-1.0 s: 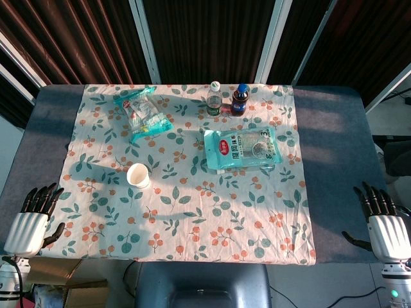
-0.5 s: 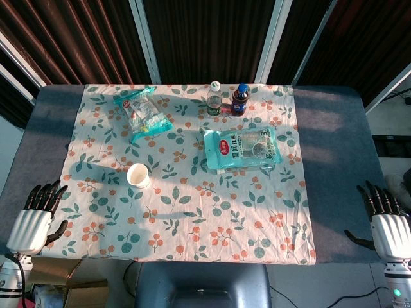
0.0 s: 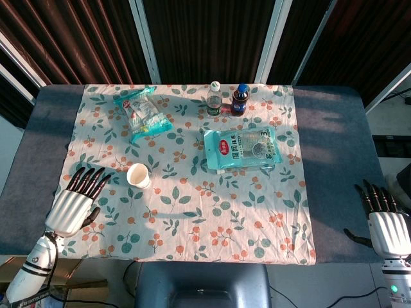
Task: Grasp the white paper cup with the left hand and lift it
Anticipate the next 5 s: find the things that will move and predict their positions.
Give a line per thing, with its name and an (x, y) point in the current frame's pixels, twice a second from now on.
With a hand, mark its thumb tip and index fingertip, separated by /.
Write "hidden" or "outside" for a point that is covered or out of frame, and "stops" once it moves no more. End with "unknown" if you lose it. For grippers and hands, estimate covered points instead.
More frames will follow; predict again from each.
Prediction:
white paper cup: (139, 176) (139, 176) (139, 176) (139, 176) (139, 176) (141, 177) (151, 184) (151, 184) (144, 185) stops
left hand: (99, 208)/(110, 175) (143, 196)/(161, 173) (149, 194)/(171, 173) (142, 187)/(162, 169) (136, 182)/(156, 166) (139, 184)/(153, 172) (145, 189)/(155, 176) (144, 189)/(152, 175) (138, 191)/(145, 167) (137, 194)/(150, 168) (138, 195)/(157, 171)
right hand: (344, 229)/(355, 185) (350, 232)/(363, 187) (354, 234)/(370, 191) (355, 235)/(371, 191) (353, 233)/(368, 190) (352, 233)/(366, 189) (351, 232)/(365, 188) (350, 231)/(363, 188) stops

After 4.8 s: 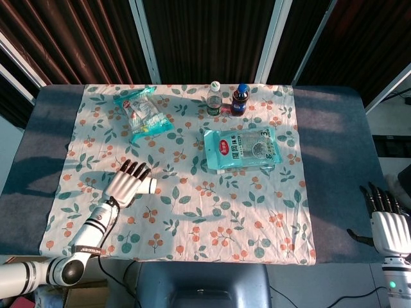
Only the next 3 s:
white paper cup: (142, 185) (142, 185) (142, 185) (145, 182) (148, 176) (143, 176) (137, 178)
left hand: (135, 196)/(150, 169) (144, 194)/(167, 173) (142, 193)/(161, 174) (144, 190)/(160, 172) (148, 183)/(156, 162) (145, 181)/(147, 160) (139, 184)/(139, 163)
right hand: (347, 229)/(360, 186) (349, 229)/(363, 187) (348, 230)/(361, 186) (347, 229)/(360, 186) (343, 231)/(353, 188) (340, 233)/(349, 189) (340, 234)/(349, 190)

